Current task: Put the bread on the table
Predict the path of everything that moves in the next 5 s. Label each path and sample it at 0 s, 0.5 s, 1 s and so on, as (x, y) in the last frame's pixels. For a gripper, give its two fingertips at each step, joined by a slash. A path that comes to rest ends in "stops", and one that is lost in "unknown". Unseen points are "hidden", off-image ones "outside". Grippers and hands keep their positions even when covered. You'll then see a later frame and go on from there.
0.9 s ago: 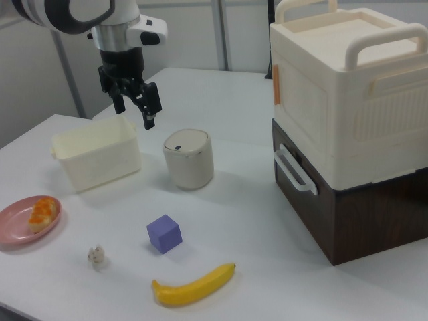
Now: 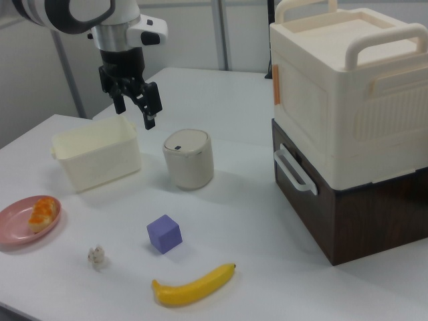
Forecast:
black robot gripper: (120, 112)/(150, 127) (120, 112)/(150, 127) (122, 114)/(152, 128) (124, 116)/(155, 129) (106, 129)/(137, 137) (74, 149)/(104, 150) (50, 173)/(80, 169) (33, 195)/(62, 187) (20, 196)/(49, 188) (6, 196)/(37, 189) (13, 203)/(42, 197)

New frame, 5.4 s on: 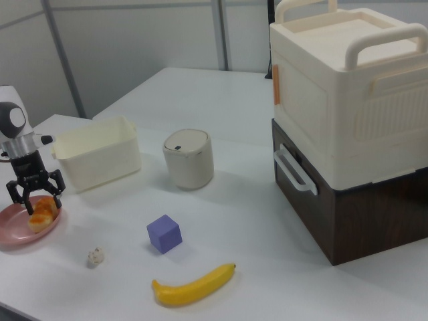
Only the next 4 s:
bread with orange topping: (43, 215) (43, 211) (58, 206) (90, 199) (105, 202) (107, 211) (109, 220) (110, 224) (110, 224)
black robot gripper: (31, 213)/(59, 207) (34, 209)/(48, 205) (50, 203)/(56, 202) (84, 197)/(89, 196) (103, 180)/(113, 182) (113, 156)/(132, 162) (123, 132)/(151, 143) (127, 120)/(159, 134) (128, 118)/(160, 133)

